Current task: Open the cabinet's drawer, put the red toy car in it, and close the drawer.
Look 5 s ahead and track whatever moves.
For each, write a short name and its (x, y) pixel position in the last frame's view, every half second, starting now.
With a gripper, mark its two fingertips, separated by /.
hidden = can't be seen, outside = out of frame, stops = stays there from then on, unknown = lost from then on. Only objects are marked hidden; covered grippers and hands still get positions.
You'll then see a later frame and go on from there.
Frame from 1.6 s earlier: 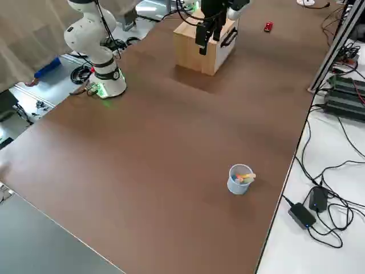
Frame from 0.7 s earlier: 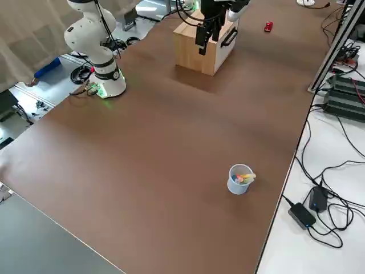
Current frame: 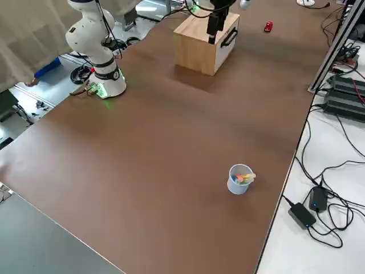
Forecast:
robot's left gripper: outside outside outside outside outside (248, 5)/(248, 5) (244, 13)/(244, 13) (241, 14)/(241, 14) stops
robot's right gripper: (212, 43)/(220, 31) (221, 40)/(221, 28) (228, 45)/(223, 33) (236, 42)/(229, 29) (242, 56)/(237, 41) (247, 54)/(242, 38) (246, 54)/(239, 39) (247, 51)/(242, 35) (245, 49)/(241, 32) (242, 49)/(239, 33) (239, 50)/(238, 34)

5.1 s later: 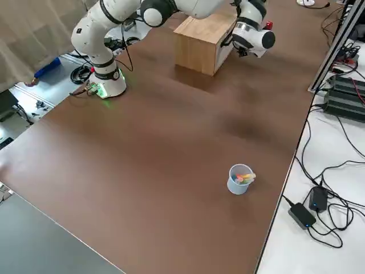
wooden drawer with white front and black handle: (211, 33) (211, 33) (211, 33) (211, 33) (211, 33) (211, 33) (212, 33) (213, 33) (216, 34) (221, 36) (225, 37)
robot's right gripper: (238, 50)/(237, 34) (233, 48)/(234, 32) (232, 45)/(233, 33) (231, 42)/(232, 35) (231, 41)/(232, 36) (231, 41)/(232, 36) (232, 42)/(232, 36) (234, 42)/(235, 37) (237, 42)/(237, 37) (242, 44)/(242, 38) (248, 45)/(248, 40)

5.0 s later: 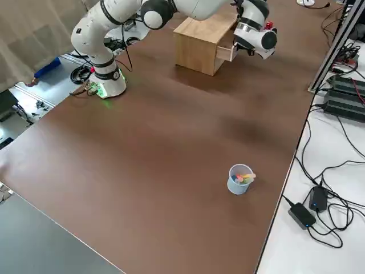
robot's left gripper: (240, 15)/(240, 14) (240, 15)/(240, 14) (240, 15)/(240, 15) (240, 15)/(240, 15) (240, 15)/(240, 15) (240, 15)/(241, 14) (246, 12)/(246, 12) outside outside (283, 3)/outside (281, 10)/(270, 5)
robot's right gripper: (248, 45)/(248, 40) (253, 46)/(254, 41) (256, 47)/(256, 43) (257, 48)/(258, 40) (259, 48)/(260, 36) (262, 53)/(265, 35) (261, 56)/(264, 37) (251, 72)/(254, 53) (246, 85)/(246, 67) (241, 96)/(240, 80) (235, 87)/(236, 72)

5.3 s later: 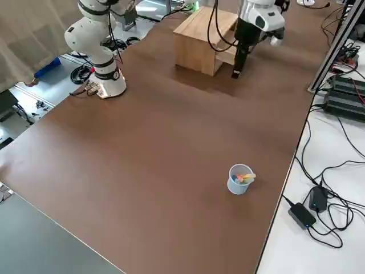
red toy car: hidden hidden (268, 27) (268, 27) (269, 21) (270, 12) (269, 5) (257, 6) (250, 15) (242, 25) (241, 30)
robot's left gripper: (282, 12)/(270, 9) (279, 18)/(268, 15) (278, 22)/(266, 19) (275, 24)/(267, 21) (276, 22)/(270, 21) (281, 8)/(275, 6) (275, 3)/(268, 1) (263, 3)/(257, 1) (252, 15)/(245, 13) (247, 23)/(241, 20) (245, 27)/(239, 25)
robot's right gripper: (235, 77)/(237, 62) (216, 54)/(222, 40) (208, 49)/(214, 36) (204, 53)/(211, 40) (204, 55)/(211, 41) (205, 55)/(210, 41) (208, 51)/(212, 37) (209, 49)/(214, 35) (214, 44)/(216, 31) (215, 49)/(216, 35) (216, 52)/(217, 38)

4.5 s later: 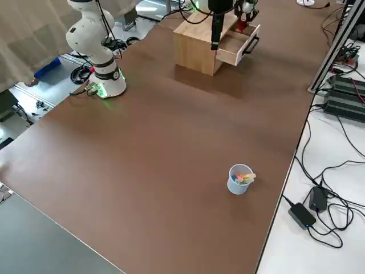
red toy car: (242, 25) (241, 30) (240, 35) (238, 39) stops
robot's left gripper: (247, 23)/(241, 20) (245, 27)/(239, 25) (244, 32)/(238, 29) (245, 34)/(236, 29) (251, 24)/(237, 19) outside outside outside outside outside outside
robot's right gripper: (215, 49)/(216, 35) (216, 52)/(217, 38) (216, 54)/(218, 40) (218, 59)/(219, 45) (223, 59)/(222, 45) (228, 57)/(227, 42) (239, 52)/(238, 39) (246, 46)/(247, 43) (250, 44)/(250, 44) (252, 43)/(252, 42) (251, 46)/(251, 46)

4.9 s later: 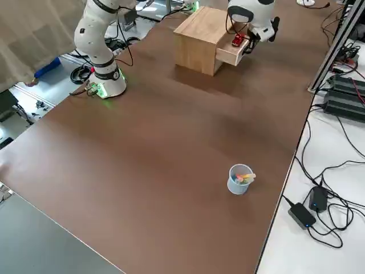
red toy car: (238, 39) (235, 39) (231, 38) (228, 37) hidden hidden hidden hidden hidden hidden hidden
wooden drawer with white front and black handle: (232, 40) (228, 39) (224, 37) (220, 36) (216, 35) (212, 33) stops
robot's right gripper: (251, 46)/(251, 45) (249, 46)/(250, 45) (246, 45)/(246, 44) (238, 42)/(238, 41) (228, 39)/(228, 38) (227, 38)/(227, 37) (231, 36)/(232, 35) (250, 35)/(250, 34) (256, 50)/(257, 45) (254, 70)/(255, 56) (240, 58)/(245, 43)

